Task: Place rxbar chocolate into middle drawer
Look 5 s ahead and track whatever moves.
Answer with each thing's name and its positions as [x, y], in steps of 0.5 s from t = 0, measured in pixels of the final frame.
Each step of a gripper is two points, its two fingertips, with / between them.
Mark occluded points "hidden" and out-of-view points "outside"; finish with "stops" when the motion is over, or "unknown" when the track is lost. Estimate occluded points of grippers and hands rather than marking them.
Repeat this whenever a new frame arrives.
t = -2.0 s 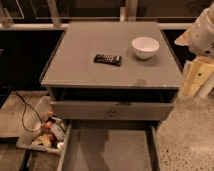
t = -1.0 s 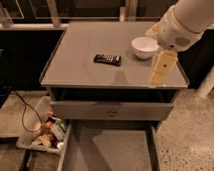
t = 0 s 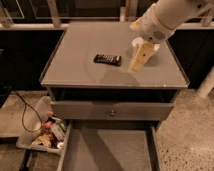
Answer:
robot gripper: [132, 72]/[130, 27] [129, 72]/[130, 32] [126, 73]/[129, 37] [123, 73]/[128, 42] [120, 72]/[123, 44] [117, 71]/[120, 44] [112, 70]/[115, 45] [110, 69]/[113, 48] [109, 68]/[111, 51] [108, 67]/[110, 54] [108, 64]/[109, 55]

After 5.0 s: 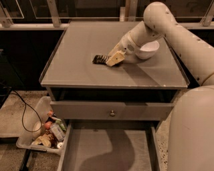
black chocolate RXBAR: [107, 61] [108, 61] [110, 60] [115, 57] [127, 62] [141, 73] [154, 89] [152, 94] [150, 110] [152, 127] [147, 134]
robot gripper: [108, 64]/[109, 55] [109, 64]/[110, 55] [113, 63]/[113, 54] [117, 61]/[117, 50] [129, 67]/[129, 55] [143, 79]/[144, 65] [154, 96]/[156, 81] [152, 101]/[155, 87] [150, 117]/[153, 104] [151, 135]/[154, 122] [145, 142]/[149, 129]

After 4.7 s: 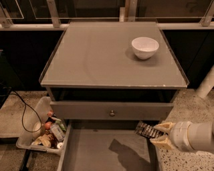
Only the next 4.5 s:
black chocolate RXBAR: [152, 132] [144, 135] [139, 136] [135, 137] [127, 140] [124, 141] [121, 141] [120, 142] [120, 143] [120, 146]
robot gripper: [151, 141]/[154, 127] [143, 143]/[147, 130] [138, 143]/[142, 131] [133, 144]/[138, 133] [126, 146]/[131, 135] [123, 147]/[128, 137] [121, 148]/[125, 138] [119, 148]/[124, 139] [119, 149]/[124, 139] [118, 151]/[123, 139]

